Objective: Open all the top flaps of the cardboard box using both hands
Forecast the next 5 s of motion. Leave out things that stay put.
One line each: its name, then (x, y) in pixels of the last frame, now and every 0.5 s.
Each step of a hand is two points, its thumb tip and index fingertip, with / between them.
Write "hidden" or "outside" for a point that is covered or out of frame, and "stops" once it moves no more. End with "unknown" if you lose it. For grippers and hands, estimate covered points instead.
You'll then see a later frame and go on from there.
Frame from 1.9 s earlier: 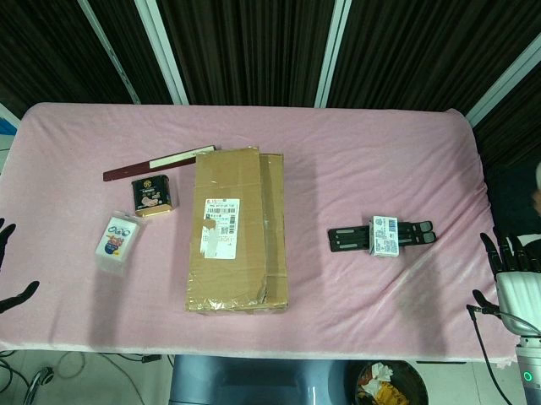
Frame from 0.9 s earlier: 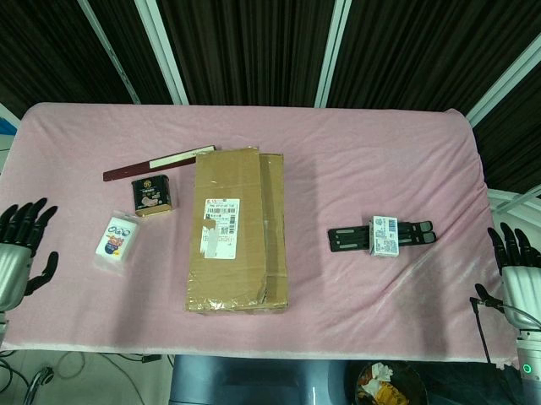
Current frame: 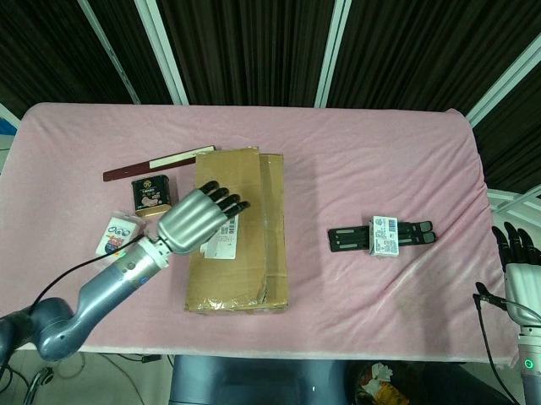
left robot hand: (221, 228)/(249, 204) (260, 240)/(294, 219) (252, 239)/(283, 217) (236, 233)/(266, 209) (194, 228)/(225, 201) (132, 233)/(159, 205) (71, 247)/(75, 203) (21, 273)/(15, 217) (2, 281)/(0, 227) stops
right robot hand: (477, 283)/(494, 227) (477, 283)/(494, 227) (477, 283)/(494, 227) (477, 283)/(494, 227) (478, 282)/(494, 226) (481, 280)/(495, 224) (472, 273)/(482, 217) (409, 247)/(396, 200) (309, 236)/(269, 198) (203, 246)/(174, 232) (199, 255)/(177, 251)

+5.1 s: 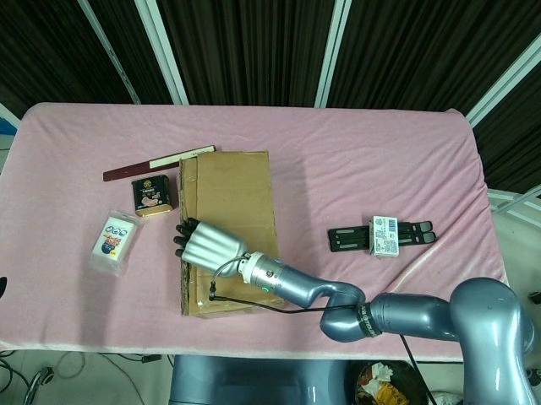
brown cardboard box: (230, 234) (232, 234) (239, 233) (238, 232) (238, 230) (238, 229) (236, 232) (240, 231) (267, 227) (247, 234) (245, 235)
left robot hand: (4, 278)/(0, 224) (5, 279)/(0, 225) (6, 279)/(0, 225) (7, 279)/(0, 225) (8, 279)/(0, 225) (8, 280)/(0, 226) (8, 281)/(0, 226) (8, 282)/(0, 227) (8, 282)/(0, 227) (15, 286)/(0, 229) (54, 272)/(47, 218)
right robot hand: (199, 256)/(178, 253) (203, 256)/(184, 254) (213, 252)/(196, 249) (215, 248)/(195, 235) (221, 243)/(206, 234) (240, 233)/(226, 219) (266, 227)/(250, 208) (291, 225)/(276, 207) (335, 220)/(317, 201) (377, 221)/(353, 182) (454, 248)/(445, 194)

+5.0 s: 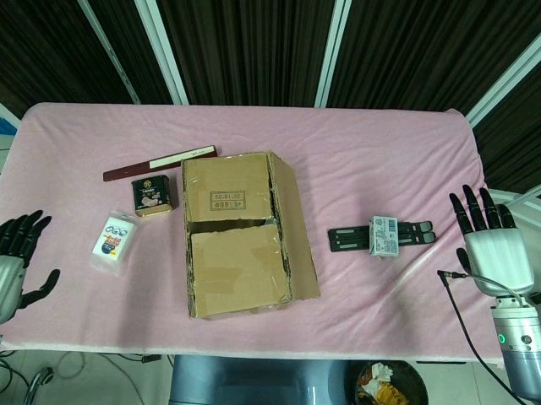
brown cardboard box: (245, 235) (245, 235) (245, 235) (245, 235) (245, 235) (245, 235) (245, 245) (245, 257) (246, 253) stops
left robot hand: (57, 271)/(50, 218) (130, 224)/(150, 192) (221, 215)/(240, 201) (240, 223)/(257, 216) (247, 230)/(271, 224) (262, 249)/(298, 245) (278, 290)/(317, 292) (275, 300)/(315, 307) (234, 274)/(265, 255) (126, 241)/(127, 188) (34, 248)/(15, 195)
right robot hand: (459, 250)/(451, 195) (462, 251)/(461, 197) (468, 249)/(472, 194) (468, 248)/(473, 193) (464, 249)/(467, 194) (461, 251)/(463, 196) (459, 252)/(461, 197) (458, 254)/(459, 199) (454, 252)/(456, 197) (428, 245)/(425, 190) (357, 245)/(341, 195)

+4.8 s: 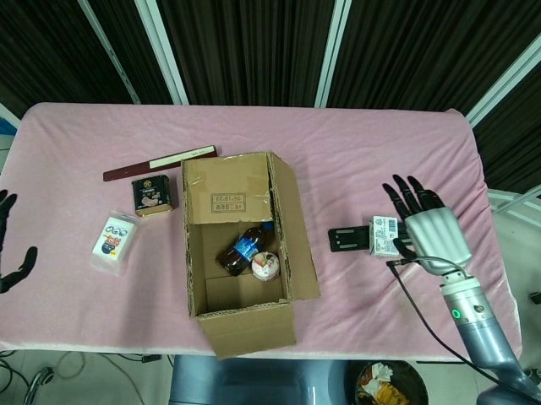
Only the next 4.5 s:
brown cardboard box: (246, 251) (246, 251) (246, 251) (247, 251) (246, 249) (242, 240) (240, 241) (234, 222) (240, 240) (240, 240)
left robot hand: (34, 248)/(15, 195) outside outside outside outside outside outside (1, 264)/(0, 213) (3, 265)/(0, 214) (10, 273)/(0, 219)
right robot hand: (395, 240)/(384, 185) (300, 252)/(276, 209) (258, 261)/(237, 234) (239, 264)/(223, 244) (238, 256)/(225, 229) (231, 235)/(214, 198) (224, 202)/(208, 167) (220, 164)/(201, 121) (231, 181)/(208, 132) (330, 200)/(309, 145)

